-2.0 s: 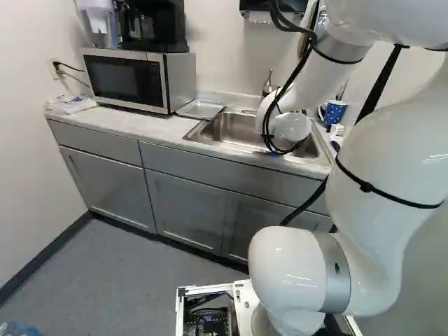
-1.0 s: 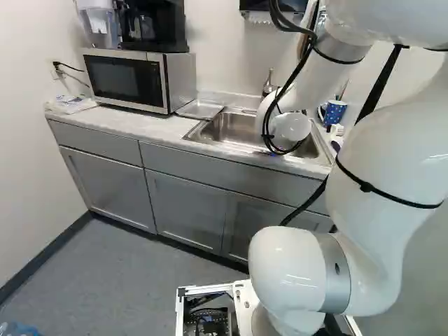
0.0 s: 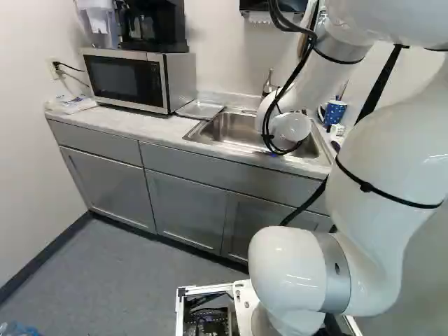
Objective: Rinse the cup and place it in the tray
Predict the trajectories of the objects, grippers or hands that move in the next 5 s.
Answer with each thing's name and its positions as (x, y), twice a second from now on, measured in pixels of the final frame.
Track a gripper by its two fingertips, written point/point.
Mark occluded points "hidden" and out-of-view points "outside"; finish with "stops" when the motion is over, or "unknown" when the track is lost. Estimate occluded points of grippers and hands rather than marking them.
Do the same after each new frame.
robot gripper: (263, 117)/(279, 119) (263, 117)/(279, 119) (263, 117)/(279, 119) (263, 117)/(279, 119) (263, 117)/(279, 119) (263, 117)/(279, 119) (262, 117)/(279, 119) (255, 116)/(271, 118) (246, 113)/(262, 116) (240, 107)/(256, 109) (234, 100)/(250, 102)

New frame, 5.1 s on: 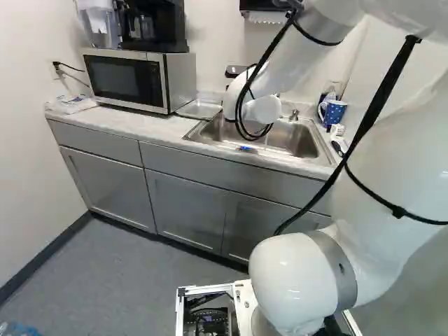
robot gripper: (232, 99)/(249, 101) (229, 94)/(245, 96) (228, 91)/(243, 95) (230, 89)/(242, 97) (232, 88)/(240, 99) (234, 86)/(238, 100) (236, 86)/(236, 101) (238, 86)/(233, 100) (240, 87)/(232, 99) stops

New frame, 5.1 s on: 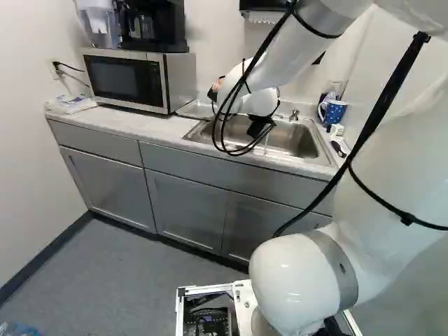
robot gripper: (243, 90)/(229, 97) (242, 89)/(229, 97) (242, 88)/(230, 98) (240, 87)/(232, 99) (238, 86)/(234, 100) (236, 86)/(236, 101) (233, 86)/(238, 100) (231, 87)/(240, 99) (230, 89)/(242, 97) (228, 91)/(243, 95) (226, 92)/(242, 93)

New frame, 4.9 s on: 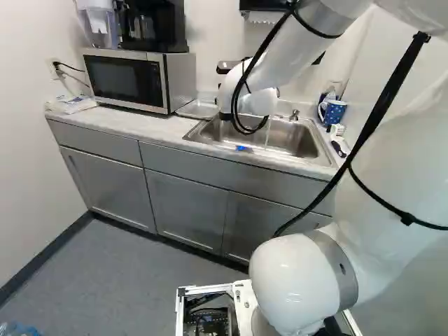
robot gripper: (227, 92)/(244, 94) (221, 88)/(237, 90) (214, 85)/(228, 87) (206, 86)/(221, 87) (201, 91)/(215, 92) (199, 96)/(213, 97) (198, 97)/(212, 99) (197, 97)/(215, 99) (195, 96)/(220, 98) (196, 90)/(222, 93) (201, 83)/(227, 86)

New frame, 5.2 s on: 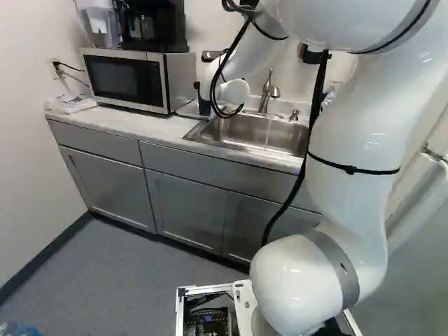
robot gripper: (203, 80)/(229, 83) (213, 73)/(238, 76) (223, 66)/(248, 68) (233, 60)/(257, 61) (242, 55)/(265, 53) (247, 55)/(270, 46) (251, 57)/(270, 44) (254, 62)/(270, 45) (256, 66)/(269, 47) (259, 67)/(270, 48) (262, 67)/(273, 47)

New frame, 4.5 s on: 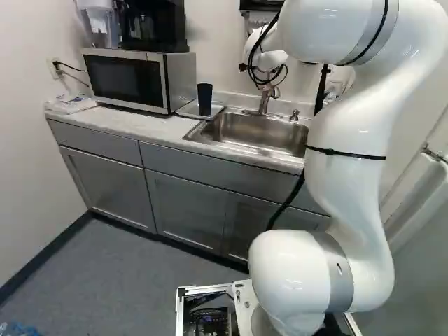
robot gripper: (259, 67)/(270, 48) (262, 67)/(273, 47) (265, 67)/(276, 47) (268, 67)/(279, 46) (274, 72)/(285, 51) (281, 77)/(291, 55) (283, 79)/(294, 57) (285, 80)/(295, 57) (285, 73)/(295, 50) (283, 59)/(294, 37) (282, 46)/(293, 24)

